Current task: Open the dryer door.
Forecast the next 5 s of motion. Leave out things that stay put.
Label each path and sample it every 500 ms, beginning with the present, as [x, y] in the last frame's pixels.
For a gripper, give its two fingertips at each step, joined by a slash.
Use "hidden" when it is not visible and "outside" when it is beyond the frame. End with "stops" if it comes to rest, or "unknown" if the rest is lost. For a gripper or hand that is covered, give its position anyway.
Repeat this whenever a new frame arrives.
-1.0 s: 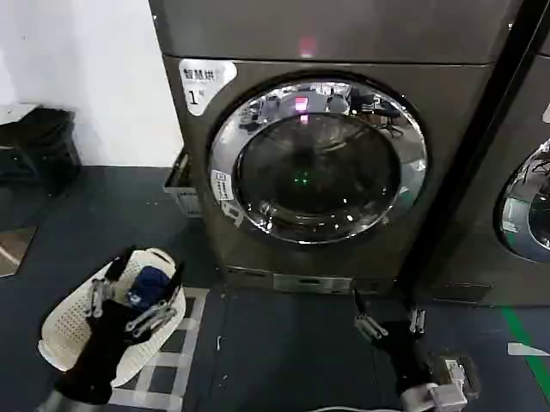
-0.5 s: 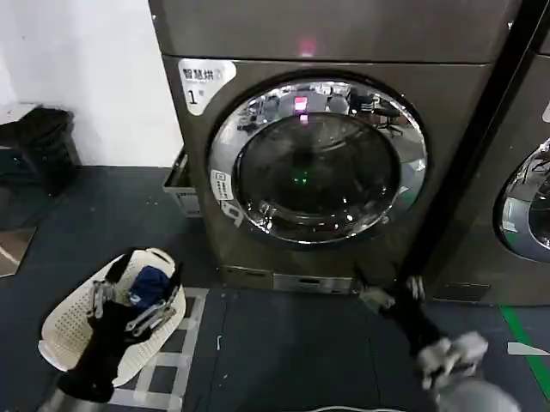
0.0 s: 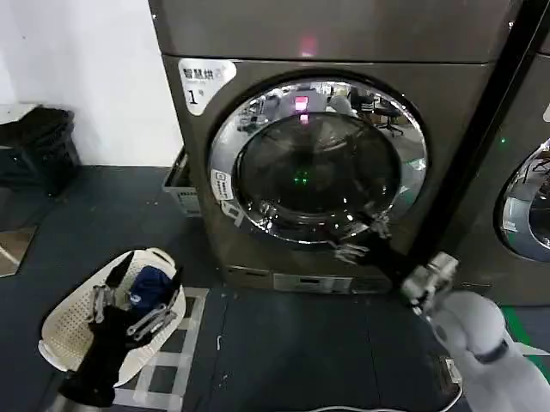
round chrome-rimmed dryer door: [318, 161] [318, 161] [318, 161] [318, 162] [316, 168] [316, 183] [326, 209] [357, 234] [403, 249] [449, 264] [486, 271]
left gripper: [133, 251]/[181, 267] [132, 251]/[181, 266] [130, 250]/[179, 265] [130, 250]/[179, 265] [135, 249]/[179, 264] [146, 237]/[182, 255] [174, 226]/[204, 244] [226, 224]/[249, 248] [285, 230]/[303, 262] [343, 235]/[358, 276] [391, 234]/[406, 279]
right gripper: [321, 230]/[357, 209] [267, 224]/[298, 202] [224, 217]/[251, 194] [213, 211]/[239, 186] [211, 231]/[235, 198] [229, 278]/[244, 233] [260, 334]/[270, 276] [288, 363]/[299, 298] outside outside outside

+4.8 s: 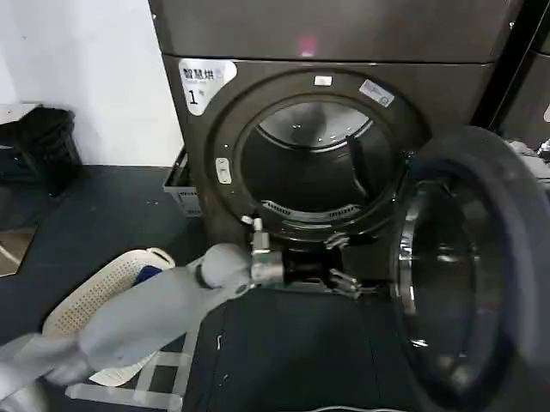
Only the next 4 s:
round chrome-rimmed dryer door: [477, 273] [500, 267] [522, 261] [528, 235] [527, 227] stops
left gripper: [378, 238]/[391, 284] [411, 227]/[427, 272] [445, 217]/[464, 259] [448, 194]/[472, 232] [364, 198]/[391, 236] [273, 220]/[294, 255] [196, 249]/[204, 290] [136, 261]/[134, 302] [110, 270]/[101, 308]

